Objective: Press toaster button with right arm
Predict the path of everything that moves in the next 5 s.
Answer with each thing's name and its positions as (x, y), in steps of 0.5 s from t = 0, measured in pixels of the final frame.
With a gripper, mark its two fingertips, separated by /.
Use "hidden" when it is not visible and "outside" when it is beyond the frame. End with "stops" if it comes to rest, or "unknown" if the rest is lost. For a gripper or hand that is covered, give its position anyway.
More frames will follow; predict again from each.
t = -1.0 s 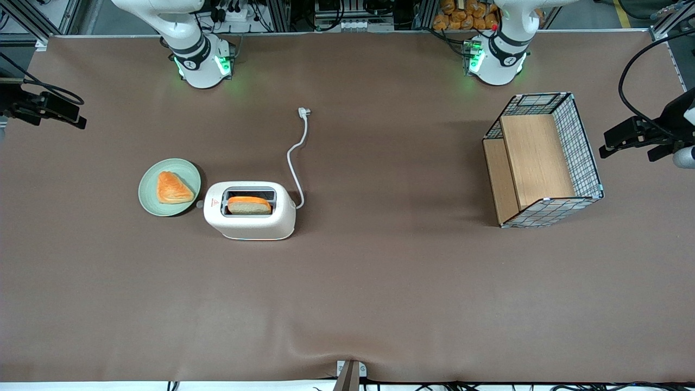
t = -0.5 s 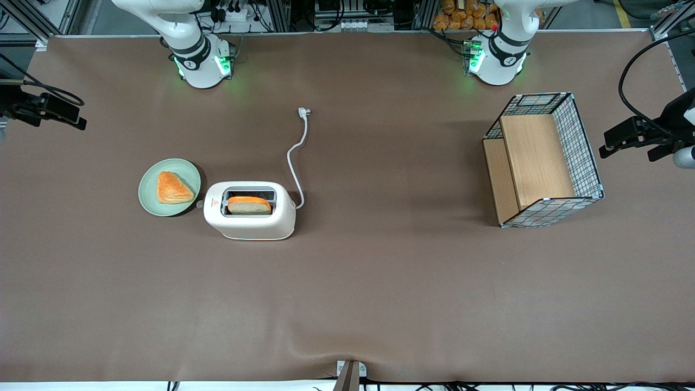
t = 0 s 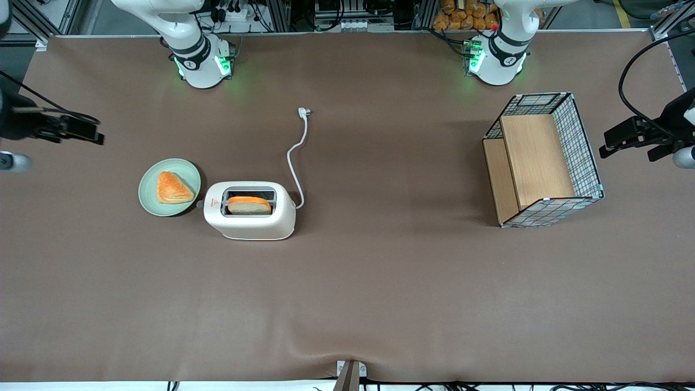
gripper: (66, 139)/(104, 141) (118, 157)/(142, 157) (151, 168)/(152, 168) (173, 177)/(174, 177) (187, 190)/(187, 189) (194, 199)/(194, 199) (199, 201)/(200, 201) (201, 201)/(201, 201) (204, 202)/(204, 202) (206, 204)/(206, 204) (209, 206)/(209, 206)

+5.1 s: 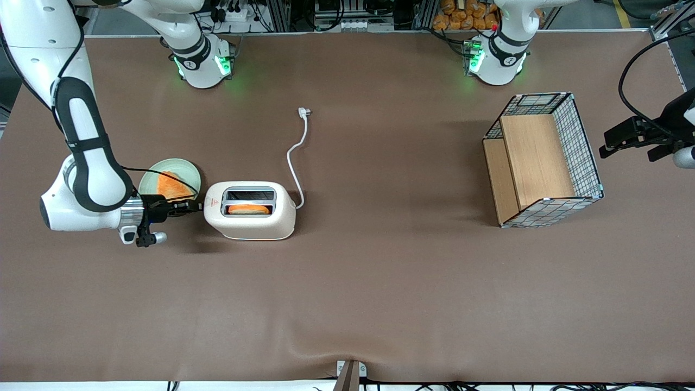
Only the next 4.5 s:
gripper: (209, 206)/(209, 206) (209, 207)/(209, 207) (209, 207)/(209, 207) (207, 206)/(207, 206) (178, 196)/(178, 196) (126, 195)/(139, 192) (65, 184)/(99, 179) (40, 157)/(79, 157) (38, 121)/(81, 123) (26, 121)/(69, 122)

